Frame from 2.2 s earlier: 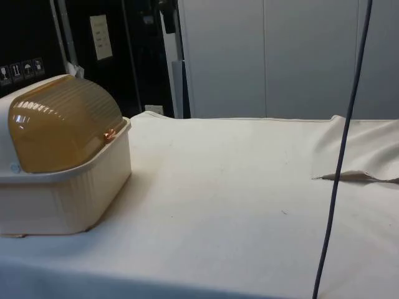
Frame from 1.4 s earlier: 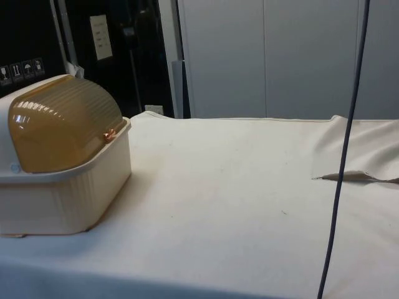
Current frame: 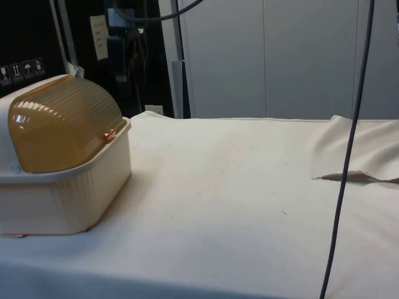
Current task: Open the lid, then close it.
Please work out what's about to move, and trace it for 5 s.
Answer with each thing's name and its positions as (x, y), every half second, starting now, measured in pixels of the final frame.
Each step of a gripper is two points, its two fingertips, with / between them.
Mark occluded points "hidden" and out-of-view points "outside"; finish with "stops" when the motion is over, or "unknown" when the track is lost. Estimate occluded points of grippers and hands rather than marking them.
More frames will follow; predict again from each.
translucent amber lid with copper knob: (64, 123) (64, 123) (64, 123) (64, 123) (64, 123) (63, 123) (60, 122) (53, 119) (52, 117) stops
black robot gripper: (124, 95)/(143, 82) (125, 114)/(141, 100) (123, 127)/(138, 113) (118, 139)/(131, 125) (120, 139)/(126, 133) (117, 139)/(121, 134) (111, 138)/(115, 135) (104, 130)/(108, 127) (101, 121)/(105, 118) (97, 112)/(100, 110) (89, 103)/(93, 100)

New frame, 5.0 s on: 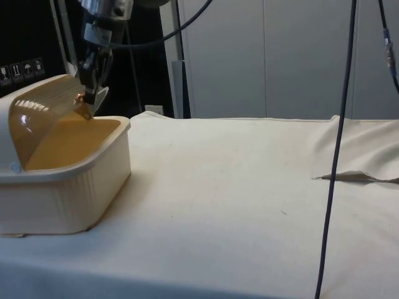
translucent amber lid with copper knob: (51, 115) (48, 114) (45, 114) (43, 114) stops
black robot gripper: (89, 103)/(93, 100) (81, 97)/(85, 95) (69, 94)/(73, 92) (57, 90)/(61, 88) (45, 85)/(50, 83) (38, 71)/(42, 70) (30, 58)/(35, 57) (22, 53)/(38, 49) (15, 48)/(43, 42) (11, 46)/(37, 41) (10, 48)/(27, 45)

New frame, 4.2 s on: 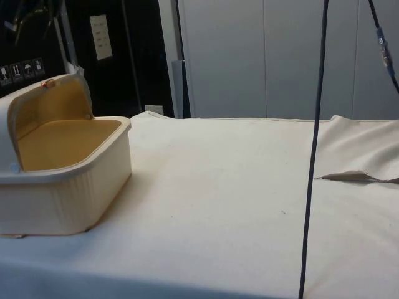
black robot gripper: (12, 45)/(44, 39) (11, 47)/(33, 43) (10, 49)/(23, 47) (10, 53)/(15, 51) (13, 59)/(17, 58) (17, 64)/(21, 63) (21, 69)/(26, 68) (25, 73)/(29, 72) (28, 78)/(33, 77) (32, 83)/(37, 81) (39, 85)/(44, 83)

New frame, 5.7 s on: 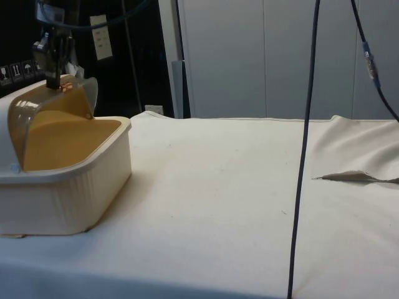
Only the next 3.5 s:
translucent amber lid with copper knob: (45, 113) (49, 113) (52, 115) (56, 118) (60, 121) (64, 123) stops
black robot gripper: (52, 88)/(57, 86) (66, 92)/(70, 90) (81, 98)/(85, 97) (95, 107)/(100, 104) (110, 115)/(114, 112) (124, 123)/(128, 120) (144, 130)/(147, 127) (145, 131)/(149, 128)

